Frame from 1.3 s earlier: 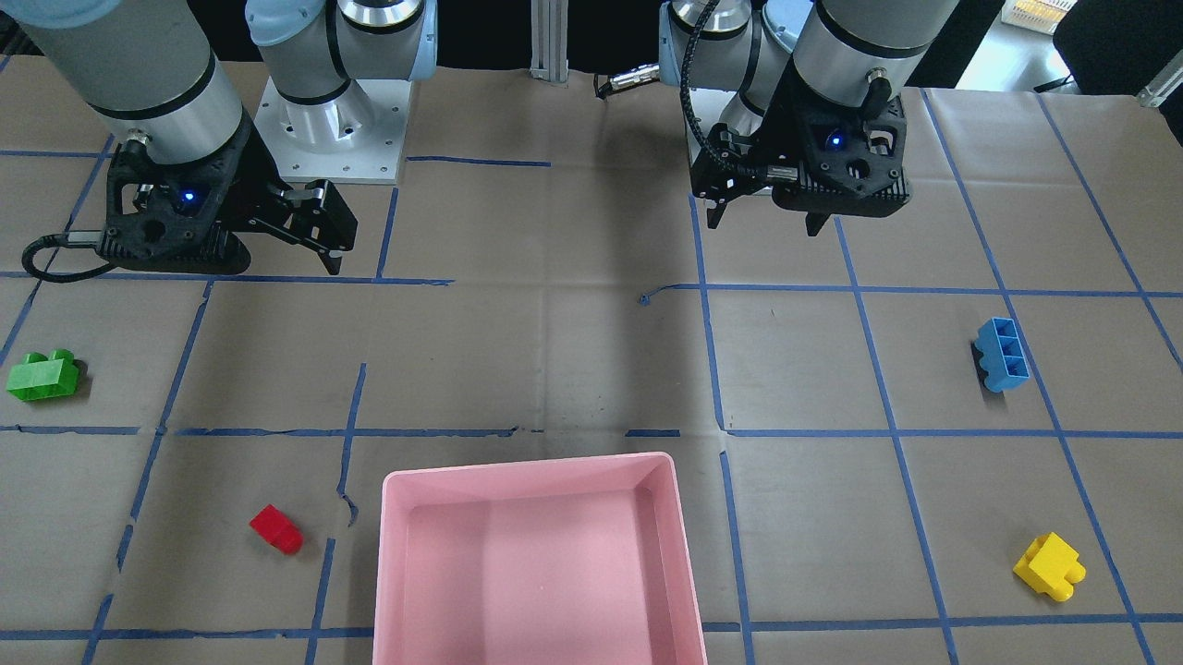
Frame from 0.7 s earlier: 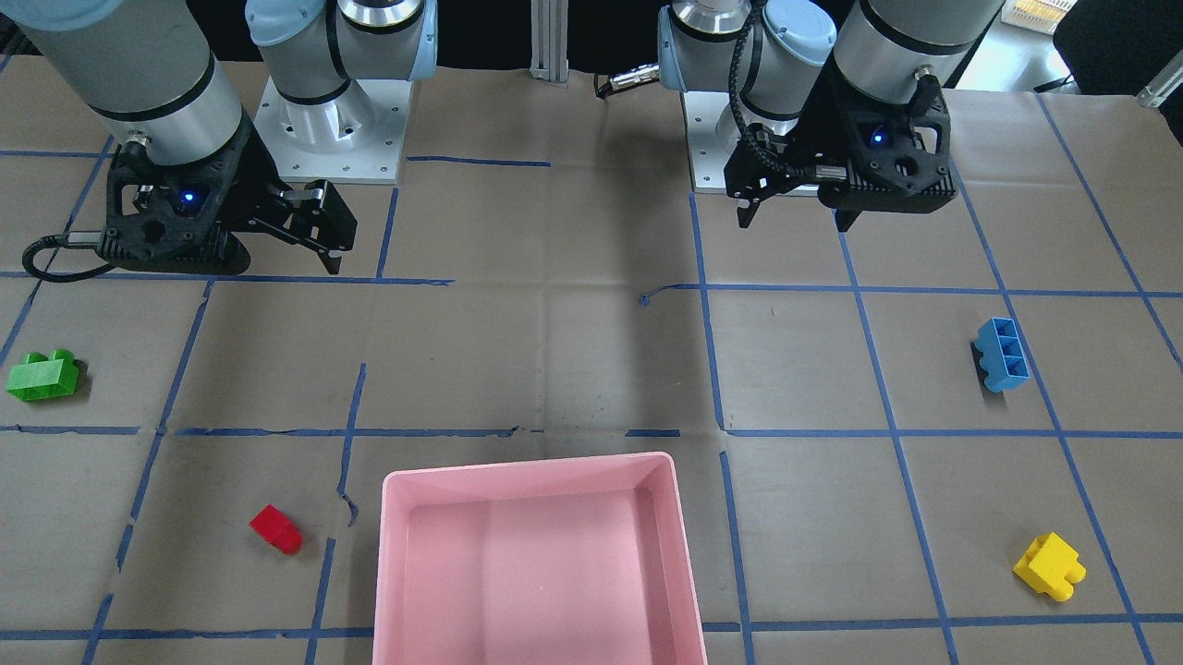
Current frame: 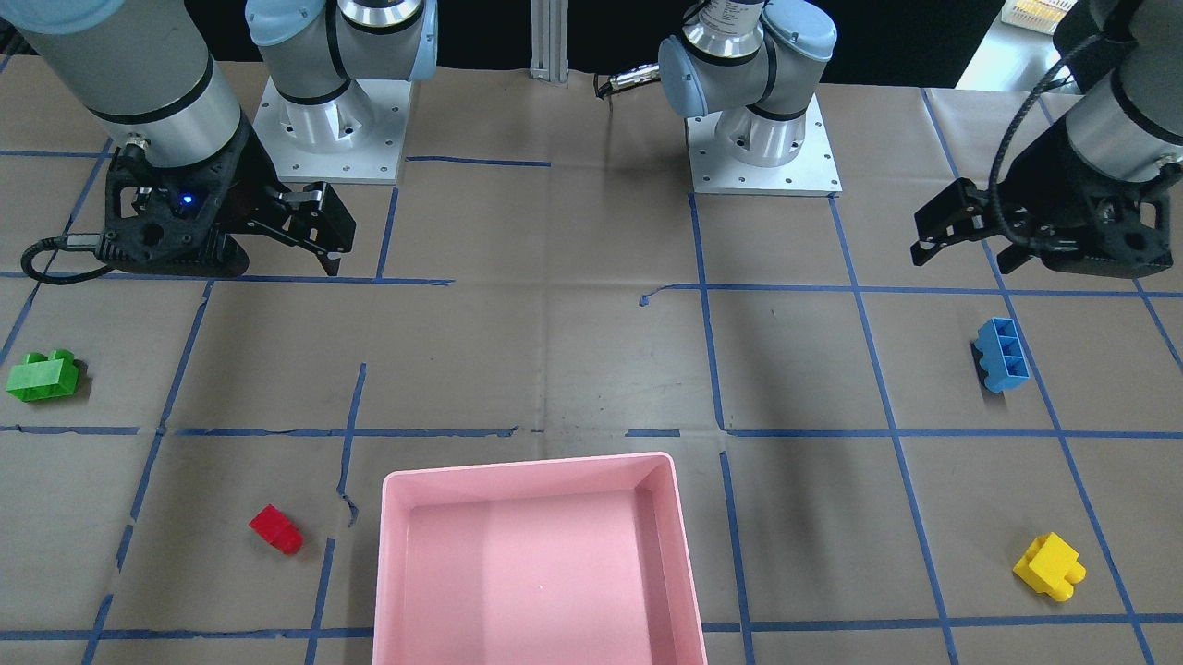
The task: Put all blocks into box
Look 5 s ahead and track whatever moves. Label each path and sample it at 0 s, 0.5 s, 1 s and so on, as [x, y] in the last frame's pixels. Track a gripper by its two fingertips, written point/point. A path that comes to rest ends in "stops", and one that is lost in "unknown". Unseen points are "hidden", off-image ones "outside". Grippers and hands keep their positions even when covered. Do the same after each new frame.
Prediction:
blue block: [1000, 355] [1000, 355] [1000, 355] [1000, 355] [995, 373] [991, 392] [946, 430] [809, 505] [715, 550] [656, 568] [624, 565]
green block: [42, 377] [42, 377] [42, 377] [42, 377] [42, 377] [42, 377] [42, 377] [42, 377] [42, 377] [32, 381] [14, 389]
robot's left gripper: [990, 270]/[911, 261] [1040, 315]/[968, 298] [1061, 347]/[993, 327] [1038, 369]/[977, 351] [1017, 371]/[972, 358] [1009, 372]/[986, 364] [969, 429]/[943, 414] [812, 515]/[787, 492] [688, 556]/[659, 536] [630, 557]/[599, 538] [696, 575]/[630, 540]
robot's right gripper: [335, 271]/[239, 266] [316, 279]/[220, 273] [299, 282]/[203, 275] [181, 294]/[80, 297] outside outside [38, 381]/outside [70, 372]/outside [73, 365]/[5, 367] [67, 366]/[17, 368] [47, 370]/outside

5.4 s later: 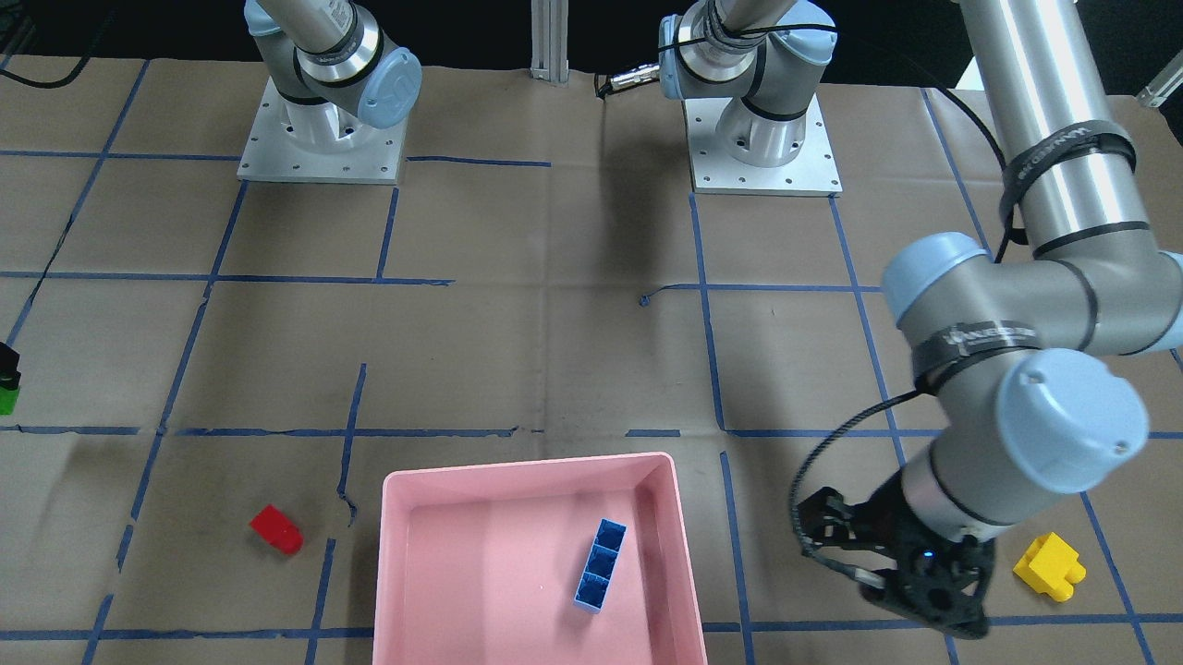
green block: [0, 395] [147, 442] [295, 489] [401, 527] [414, 549] [427, 570] [436, 586] stops
yellow block: [1050, 565] [1050, 565] [1050, 565] [1049, 565] [1047, 566] [1044, 567] [1020, 567] [902, 565] [709, 556] [626, 549] [657, 572]
robot's left gripper: [889, 582]/[805, 548] [1061, 564]/[978, 521] [1107, 560]/[1031, 520] [1094, 575]/[1022, 535] [1080, 582]/[1014, 542] [1070, 586]/[1020, 553] [1051, 577]/[1005, 546] [915, 581]/[862, 555] [721, 564]/[668, 546] [648, 548]/[583, 530] [688, 484]/[606, 464]
robot's right gripper: [12, 384]/outside [60, 408]/outside [286, 452]/[217, 447] [459, 518]/[396, 512] [495, 545]/[437, 542] [496, 559]/[412, 554] [418, 550]/[324, 548] [308, 559]/[212, 582] [316, 550]/[239, 594] [312, 543]/[245, 585] [302, 547]/[255, 576]

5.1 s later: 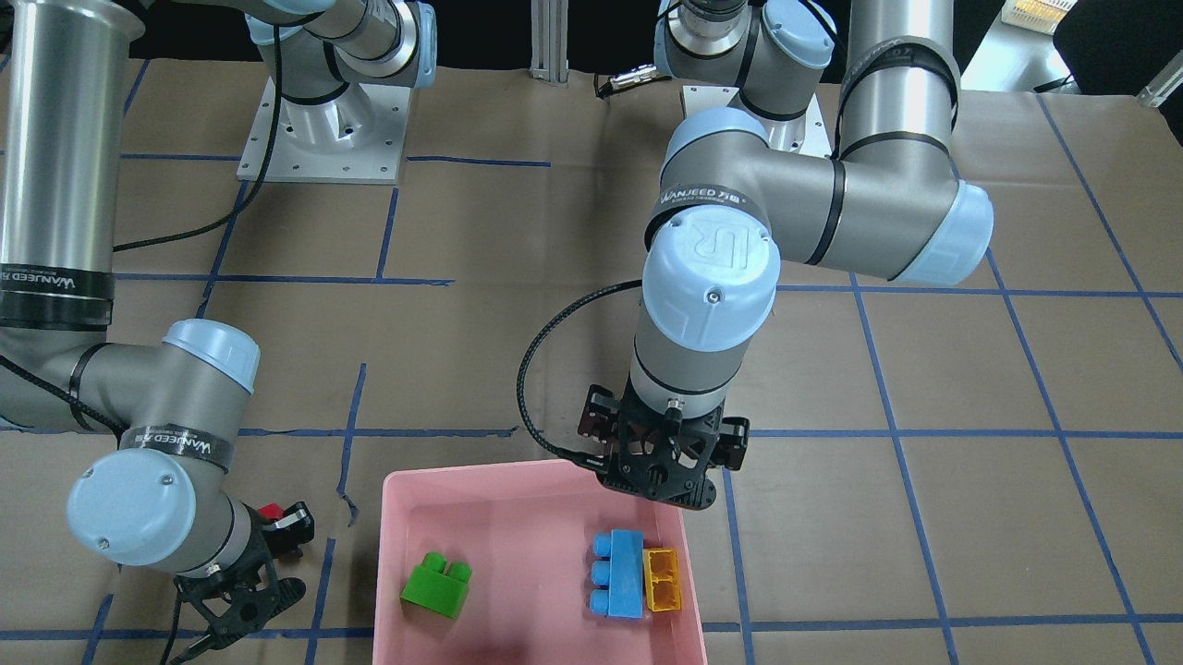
red block: [275, 528] [275, 534] [265, 545] [230, 565] [319, 555] [460, 539] [529, 558] [557, 565] stops
robot's left gripper: [692, 470]/[609, 450] [748, 334]/[662, 317] [795, 260]/[706, 247] [804, 252]/[714, 238] [803, 252]/[713, 237] [801, 254]/[711, 239] [800, 255]/[710, 240] [802, 259]/[711, 244] [802, 259]/[712, 245] [806, 259]/[716, 246] [843, 257]/[751, 250]
robot's right gripper: [300, 547]/[257, 574] [300, 535]/[263, 557] [289, 544]/[267, 557] [248, 578]/[220, 592] [314, 563]/[281, 573] [472, 577]/[444, 581] [491, 582]/[454, 587] [483, 549]/[394, 559] [357, 424]/[255, 431] [328, 294]/[227, 295] [342, 269]/[247, 267]

